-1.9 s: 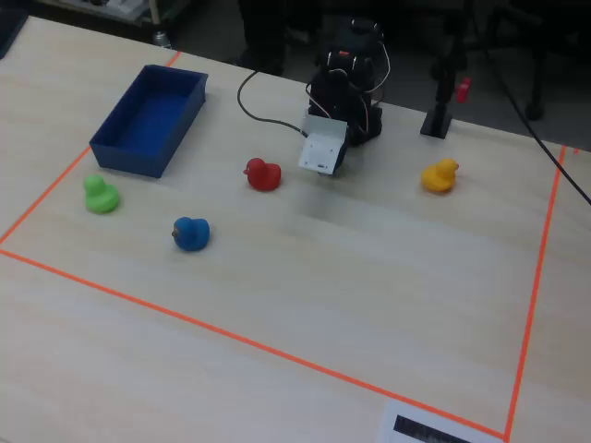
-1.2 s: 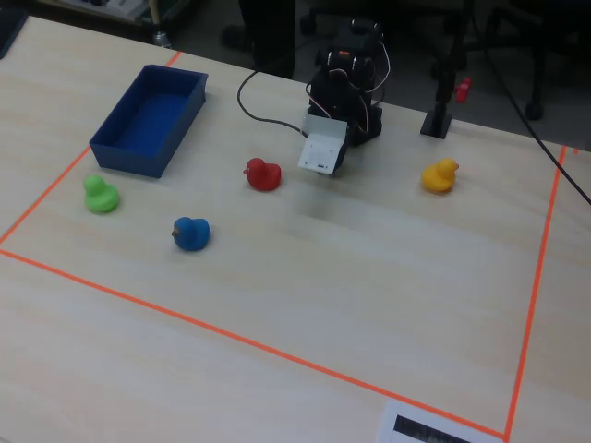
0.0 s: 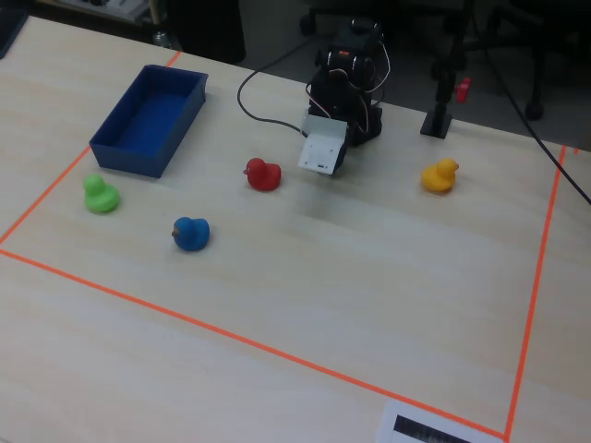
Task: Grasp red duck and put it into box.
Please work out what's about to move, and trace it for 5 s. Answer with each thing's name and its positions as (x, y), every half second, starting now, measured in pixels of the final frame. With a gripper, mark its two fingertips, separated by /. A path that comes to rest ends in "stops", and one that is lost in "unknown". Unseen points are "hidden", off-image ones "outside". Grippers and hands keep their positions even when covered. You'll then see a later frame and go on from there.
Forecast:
red rubber duck: (263, 174) (263, 174) (263, 174) (263, 174) (263, 174) (263, 175) (263, 175) (263, 175) (263, 173) (262, 171) (223, 152)
gripper: (322, 175)/(325, 176) (322, 176)/(330, 178) (318, 183)/(318, 183) (255, 168)/(257, 169) (209, 156)/(222, 170) (232, 166)/(246, 179) (245, 167)/(260, 181) (252, 172)/(266, 185) (248, 177)/(261, 189) (247, 176)/(250, 179) (218, 164)/(220, 167)

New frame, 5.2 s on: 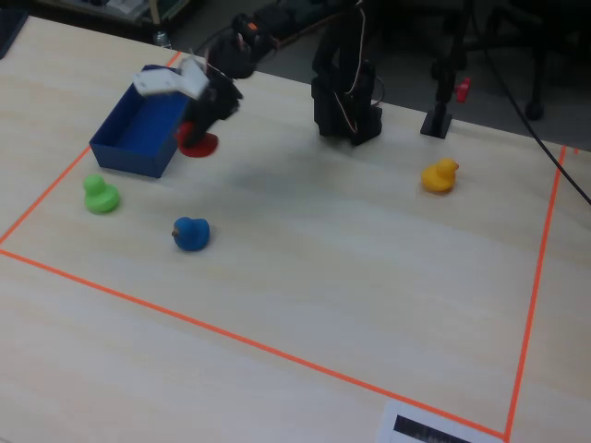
red rubber duck: (197, 140) (122, 91) (128, 102) (134, 113) (141, 123) (144, 134) stops
gripper: (179, 144)/(181, 147) (105, 87)/(104, 90) (119, 103)/(117, 106) (106, 106)/(105, 109) (127, 118)/(126, 121) (126, 117)/(124, 127) (119, 100)/(114, 107) (287, 145)/(287, 145) (318, 175)/(318, 175) stops

